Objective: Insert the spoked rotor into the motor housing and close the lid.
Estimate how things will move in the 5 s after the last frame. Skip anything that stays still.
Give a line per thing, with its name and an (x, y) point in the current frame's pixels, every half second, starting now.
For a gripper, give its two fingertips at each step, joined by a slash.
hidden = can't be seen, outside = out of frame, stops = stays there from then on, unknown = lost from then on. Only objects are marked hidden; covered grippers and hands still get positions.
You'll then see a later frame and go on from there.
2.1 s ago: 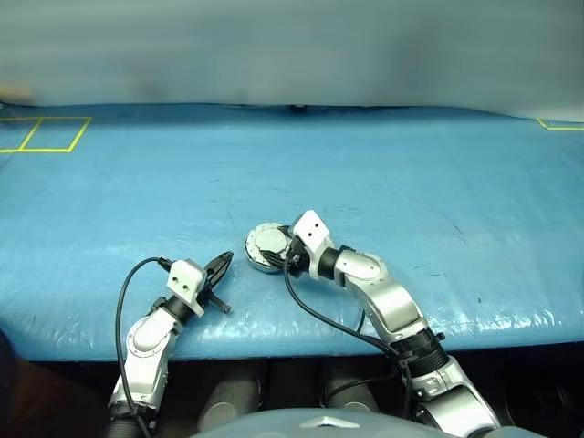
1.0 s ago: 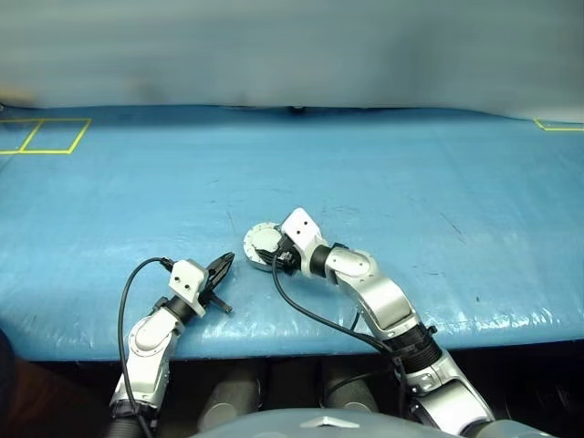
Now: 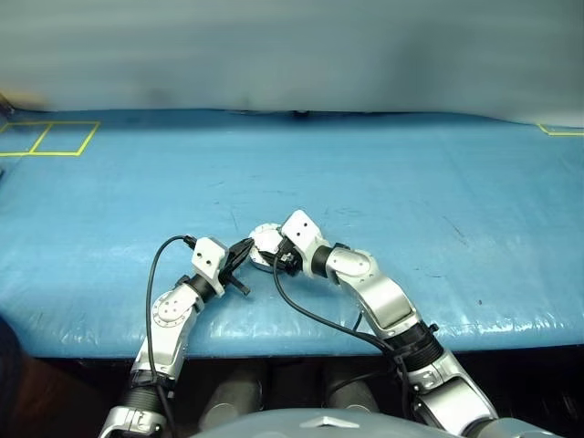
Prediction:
left gripper: (250, 238)/(254, 241) (249, 246)/(252, 249) (246, 250)/(249, 252) (238, 251)/(242, 253) (231, 253)/(235, 255) (232, 250)/(236, 252) (233, 249)/(237, 251) (235, 247)/(238, 249) (254, 235)/(257, 238) stops
right gripper: (259, 252)/(277, 228) (268, 249)/(291, 226) (273, 242)/(299, 221) (268, 246)/(290, 224) (262, 250)/(281, 227) (259, 251)/(278, 228) (259, 251)/(277, 228) (259, 252)/(276, 227) (260, 252)/(277, 227) (261, 252)/(278, 227) (275, 243)/(286, 232)

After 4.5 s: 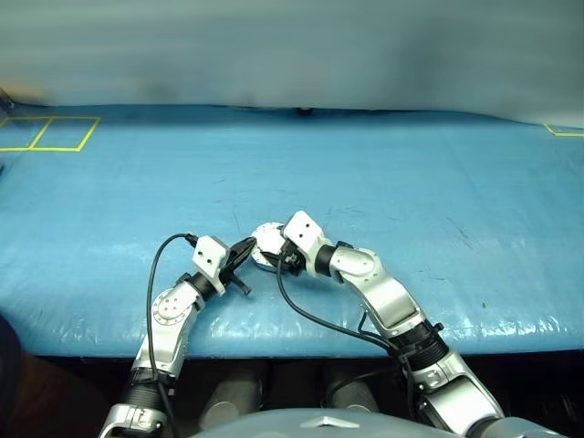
round silver lid: (273, 243) (274, 242) (275, 242) (276, 242) (273, 241) (272, 239) (274, 220) (271, 198) (255, 210) stops
silver motor housing: (273, 249) (274, 249) (275, 249) (276, 249) (273, 248) (272, 246) (275, 226) (272, 203) (255, 214) stops
left gripper: (253, 237)/(256, 240) (253, 238)/(257, 240) (254, 238)/(257, 241) (254, 238)/(257, 241) (251, 240)/(255, 242) (247, 235)/(250, 238) (246, 224)/(248, 230) (252, 218)/(253, 226) (256, 205)/(255, 222) stops
right gripper: (261, 252)/(278, 227) (275, 243)/(286, 232) (288, 235)/(294, 237) (287, 241)/(291, 249) (288, 245)/(290, 254) (288, 242)/(290, 251) (293, 223)/(294, 234) (291, 202)/(292, 215) (276, 212)/(278, 225) (274, 214)/(277, 226) (271, 208)/(278, 229)

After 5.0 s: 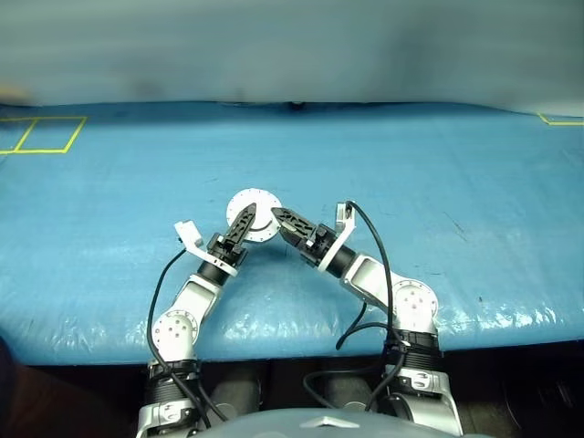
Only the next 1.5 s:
round silver lid: (255, 214) (232, 200) (225, 194) (226, 193)
silver motor housing: (255, 218) (233, 206) (226, 200) (226, 200)
left gripper: (255, 203)/(254, 221) (229, 190)/(230, 207) (221, 179)/(222, 198) (158, 222)/(174, 205)
right gripper: (271, 208)/(278, 229) (287, 201)/(291, 213) (290, 204)/(293, 213) (291, 212)/(294, 220)

